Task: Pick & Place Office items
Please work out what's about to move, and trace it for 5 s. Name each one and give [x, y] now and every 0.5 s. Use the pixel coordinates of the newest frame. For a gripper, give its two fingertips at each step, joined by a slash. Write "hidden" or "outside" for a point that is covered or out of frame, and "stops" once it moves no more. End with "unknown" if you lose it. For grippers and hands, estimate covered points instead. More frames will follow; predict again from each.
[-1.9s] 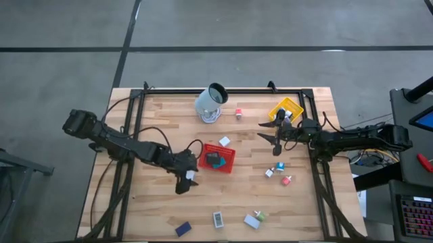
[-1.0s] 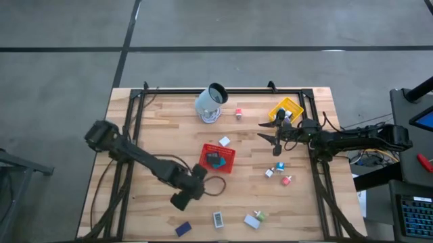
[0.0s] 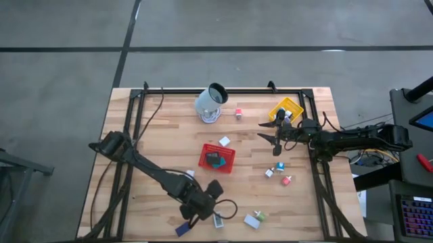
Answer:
white box with grey label: [218, 219] [218, 219] hidden hidden hidden hidden hidden hidden hidden hidden [235, 227]
robot's left gripper: [217, 198]/[205, 207] [217, 205]/[203, 211] [225, 213]/[211, 215] [225, 221]/[210, 222] [227, 220]/[212, 221] [224, 221]/[212, 222] [221, 221]/[215, 223] [222, 221]/[216, 222] [226, 223]/[220, 225] [230, 224]/[224, 226] [237, 224]/[231, 227]

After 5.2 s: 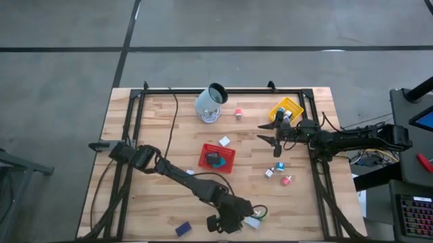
white box with grey label: [235, 227] [252, 221] [250, 195] [232, 179] [214, 163] [196, 146] [191, 144] [192, 143] [202, 147] [210, 150] hidden
robot's left gripper: [241, 227]/[235, 229] [257, 222]/[252, 228] [253, 192]/[252, 199] [248, 189]/[246, 196] [222, 164]/[221, 171] [197, 144]/[198, 151] [191, 141]/[192, 148] [193, 140]/[194, 147] [201, 143]/[202, 149] [215, 149]/[215, 155] [218, 153]/[216, 158]

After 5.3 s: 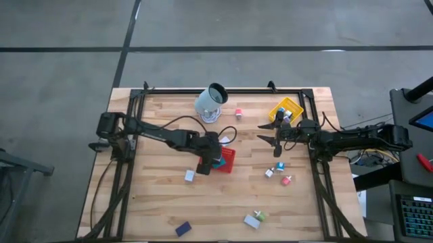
robot's left gripper: [218, 154]/[216, 159] [217, 155]/[216, 160] [218, 154]/[216, 162] [220, 154]/[218, 162] [224, 150]/[222, 159] [228, 148]/[226, 157] [226, 142]/[225, 152] [210, 140]/[210, 150] stops
robot's right gripper: [257, 135]/[258, 128] [257, 135]/[258, 128] [257, 135]/[258, 128] [257, 135]/[258, 128] [257, 136]/[257, 129] [257, 138]/[257, 131] [257, 143]/[257, 136] [262, 154]/[261, 147] [268, 168]/[267, 161] [269, 174]/[268, 167] [273, 178]/[271, 171]

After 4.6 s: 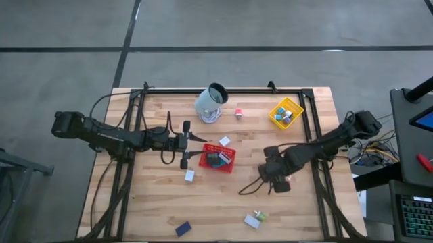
robot's right gripper: [270, 177]/[268, 169] [273, 177]/[271, 170] [272, 177]/[270, 170] [270, 178]/[267, 171] [270, 179]/[268, 172] [270, 180]/[267, 173] [269, 178]/[268, 174] [267, 179]/[266, 175] [257, 184]/[256, 180] [244, 189]/[242, 184] [235, 191]/[233, 186]

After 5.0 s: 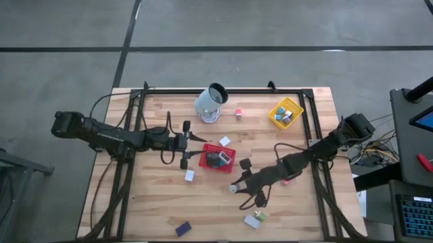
small white pencil sharpener: [234, 188] [233, 186] [235, 184] [234, 177] [233, 162] [234, 150] [238, 138] [249, 127] [258, 121] [268, 115] [278, 107]
robot's right gripper: [235, 191]/[233, 186] [234, 188]/[232, 183] [236, 187]/[235, 181] [235, 181]/[234, 175] [232, 166]/[233, 160] [233, 151]/[235, 146] [237, 139]/[240, 135] [247, 128]/[251, 125] [256, 123]/[261, 121] [264, 117]/[268, 115] [277, 107]/[281, 105]

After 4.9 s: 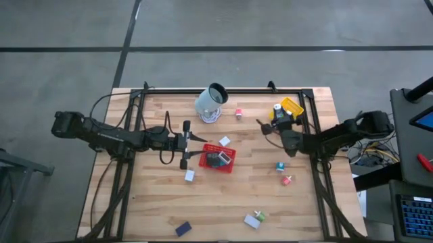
robot's right gripper: [274, 109]/[279, 108] [280, 104]/[285, 103] [279, 106]/[283, 103] [281, 110]/[284, 107] [283, 113]/[286, 110] [279, 118]/[282, 115] stops

